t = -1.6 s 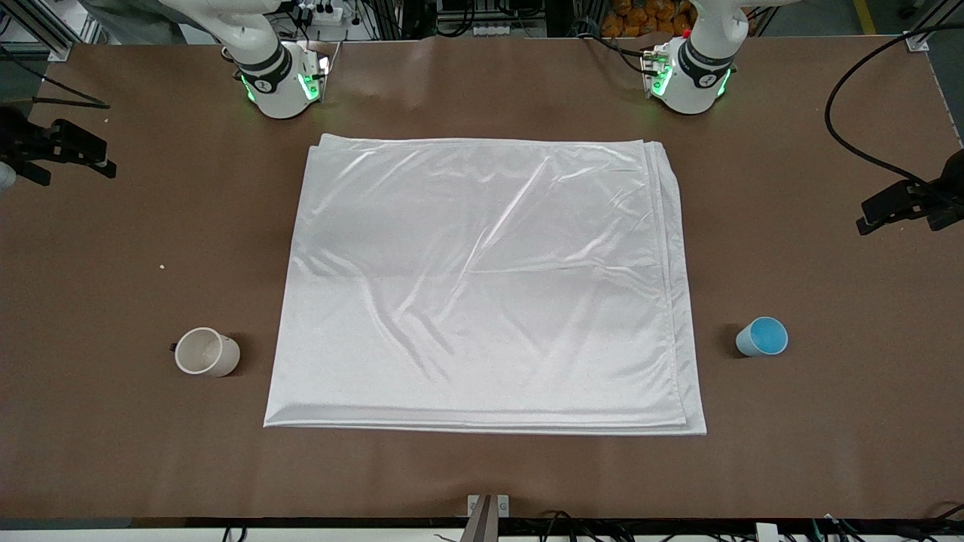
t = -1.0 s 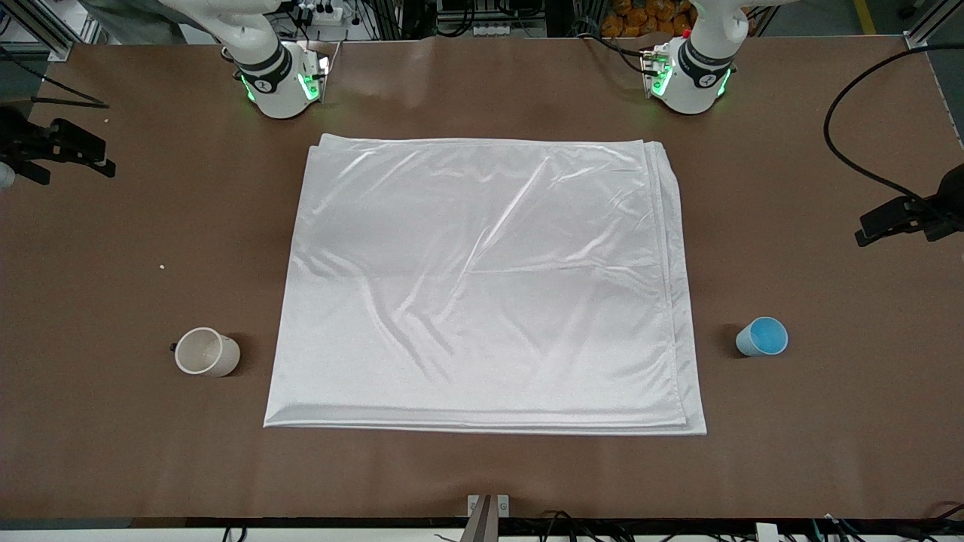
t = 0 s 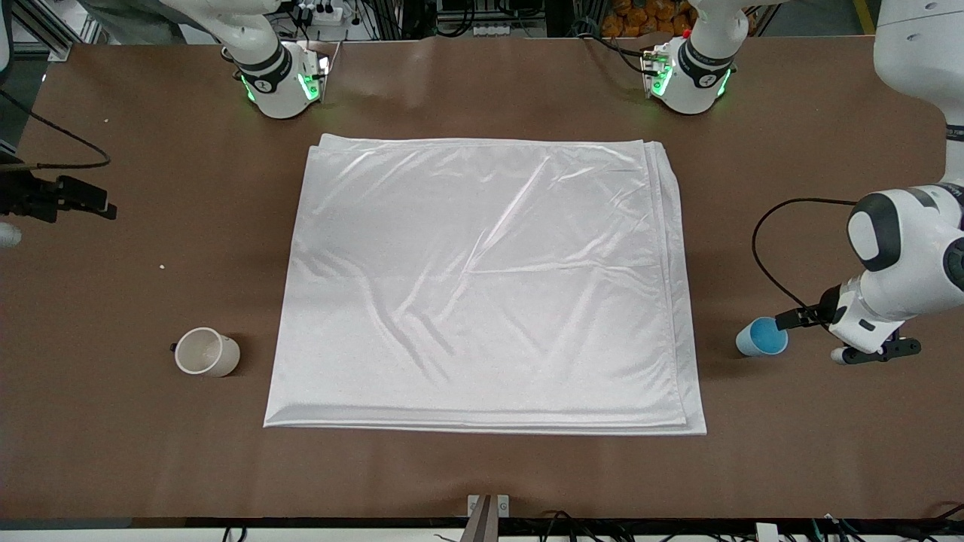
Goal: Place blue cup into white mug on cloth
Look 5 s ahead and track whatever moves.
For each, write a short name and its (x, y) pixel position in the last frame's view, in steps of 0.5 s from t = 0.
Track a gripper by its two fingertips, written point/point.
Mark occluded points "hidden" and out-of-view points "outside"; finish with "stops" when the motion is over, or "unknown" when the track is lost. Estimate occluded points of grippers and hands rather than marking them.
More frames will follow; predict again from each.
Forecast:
white mug: (206, 352) (206, 352) (206, 352) (206, 352) (206, 352) (207, 354) (209, 357) (220, 361) (237, 365) (255, 369) (293, 357)
blue cup: (762, 337) (762, 337) (762, 337) (762, 337) (762, 337) (762, 337) (762, 337) (763, 339) (764, 343) (765, 347) (738, 332)
robot's left gripper: (781, 326)/(823, 319) (770, 333)/(810, 326) (769, 334)/(792, 330) (777, 335)/(779, 334) (777, 335)/(779, 334) (777, 335)/(779, 334) (777, 335)/(779, 334) (777, 335)/(779, 334) (777, 335)/(779, 335) (782, 346)/(784, 346) (759, 333)/(761, 333)
robot's right gripper: (59, 217)/(113, 214) (96, 267)/(146, 257) (117, 331)/(157, 297) (126, 350)/(155, 311) (144, 362)/(171, 324) (155, 371)/(181, 333) (163, 374)/(187, 339) (176, 367)/(188, 348) (192, 364)/(197, 356) (227, 358)/(234, 351) (282, 327)/(291, 324)

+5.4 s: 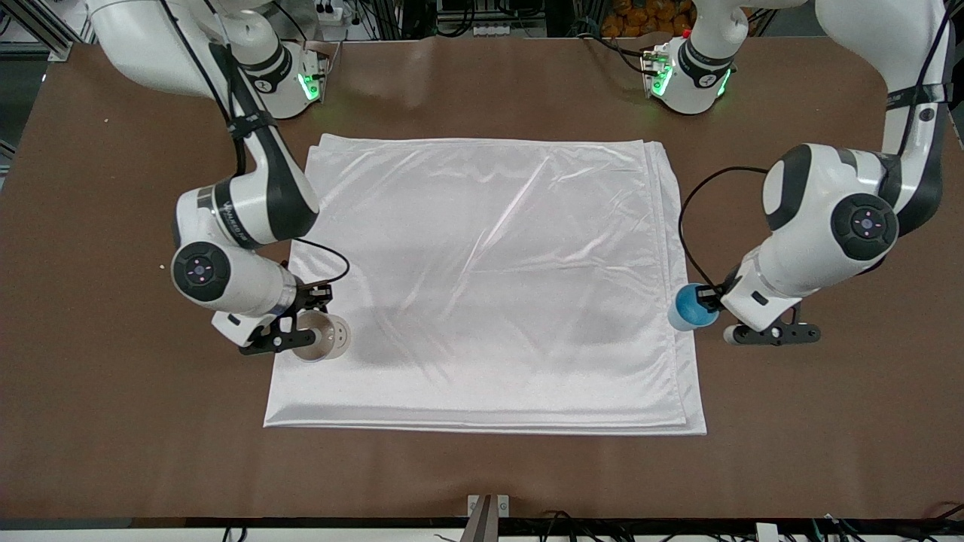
white mug: (321, 336) (378, 310) (428, 285) (451, 279) (464, 278) stops
blue cup: (693, 307) (622, 285) (588, 276) (584, 284) (586, 287) (584, 289) (567, 280) (519, 266) (482, 270) (470, 273) (463, 277)
robot's left gripper: (710, 308)/(712, 308) (638, 285)/(640, 285) (601, 273)/(602, 273) (601, 283)/(603, 283) (602, 285)/(603, 285) (602, 288)/(604, 288) (584, 277)/(585, 277) (538, 258)/(539, 258) (498, 263)/(500, 262) (473, 264)/(474, 263) (466, 267)/(481, 262)
robot's right gripper: (308, 304)/(318, 302) (371, 277)/(380, 277) (424, 252)/(433, 252) (450, 251)/(459, 252) (459, 248)/(467, 249) (447, 247)/(478, 253) (414, 253)/(455, 263) (401, 258)/(444, 267) (339, 268)/(385, 272) (277, 263)/(326, 263) (210, 260)/(259, 256)

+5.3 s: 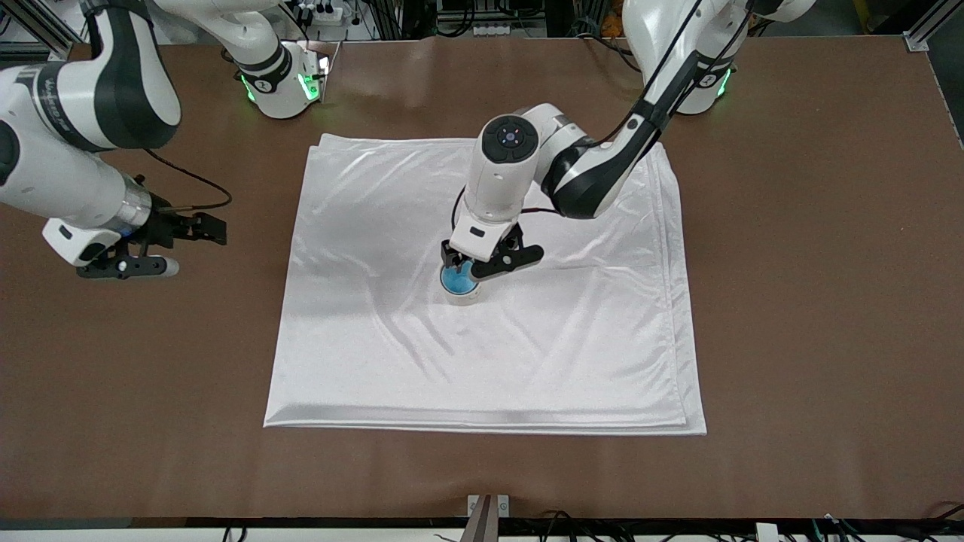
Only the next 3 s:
robot's left gripper: (458, 268)/(492, 258) (590, 257)/(647, 249) (733, 251)/(793, 238) (757, 265)/(810, 253) (782, 260)/(838, 248) (812, 249)/(871, 238) (809, 243)/(868, 231)
robot's right gripper: (173, 242)/(222, 239) (145, 210)/(196, 208) (80, 187)/(138, 187) (62, 183)/(126, 181) (66, 185)/(130, 183) stops

